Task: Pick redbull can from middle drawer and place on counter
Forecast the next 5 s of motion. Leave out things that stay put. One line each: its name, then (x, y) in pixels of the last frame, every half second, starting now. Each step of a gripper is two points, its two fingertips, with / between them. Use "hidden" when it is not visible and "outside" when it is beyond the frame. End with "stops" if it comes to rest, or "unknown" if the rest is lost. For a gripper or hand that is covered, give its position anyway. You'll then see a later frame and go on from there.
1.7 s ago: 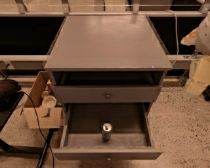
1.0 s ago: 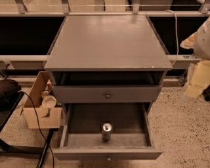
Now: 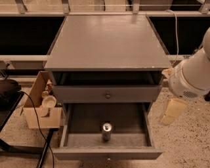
white gripper with yellow fingers: (163, 123)/(163, 72) (162, 127)/(162, 75) (158, 138)/(160, 87) (151, 152)/(155, 103) (142, 159)/(145, 114) (138, 159)/(141, 117) (133, 157)/(137, 117) (128, 154)/(132, 116) (123, 150)/(127, 115) (116, 150)/(122, 118) (116, 150)/(122, 118)

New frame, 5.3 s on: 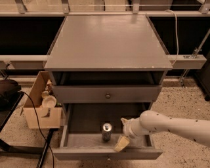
silver Red Bull can: (107, 132) (107, 132) (106, 132) (106, 132) (106, 132) (106, 133) (105, 133) (105, 130) (106, 126) (108, 117) (108, 109)
white gripper with yellow fingers: (116, 150)/(121, 119) (111, 142)/(115, 121) (109, 135)/(111, 125) (106, 136)/(109, 123) (104, 139)/(108, 120) (103, 135)/(106, 124) (103, 135)/(106, 124) (103, 133)/(106, 122) (103, 128)/(106, 117) (105, 119)/(107, 108) (105, 111)/(107, 99)

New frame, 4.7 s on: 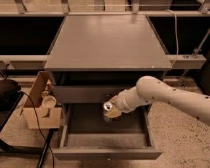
silver Red Bull can: (108, 112) (108, 107) (108, 97) (109, 83) (109, 70) (109, 61) (106, 51) (102, 46) (102, 47) (103, 49) (103, 51)
white gripper with yellow fingers: (105, 115)/(107, 103) (104, 110)/(107, 98) (105, 99)/(107, 86) (105, 85)/(108, 72) (105, 71)/(108, 58) (104, 62)/(107, 49) (101, 51)/(104, 40) (97, 45)/(101, 34) (97, 47)/(100, 36) (97, 49)/(101, 38) (98, 50)/(102, 39)

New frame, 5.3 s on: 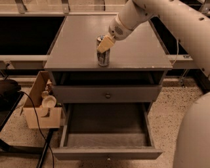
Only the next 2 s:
white gripper with yellow fingers: (98, 50)/(102, 39) (98, 50)/(102, 39) (98, 50)/(102, 39) (97, 52)/(103, 38) (95, 56)/(105, 35)

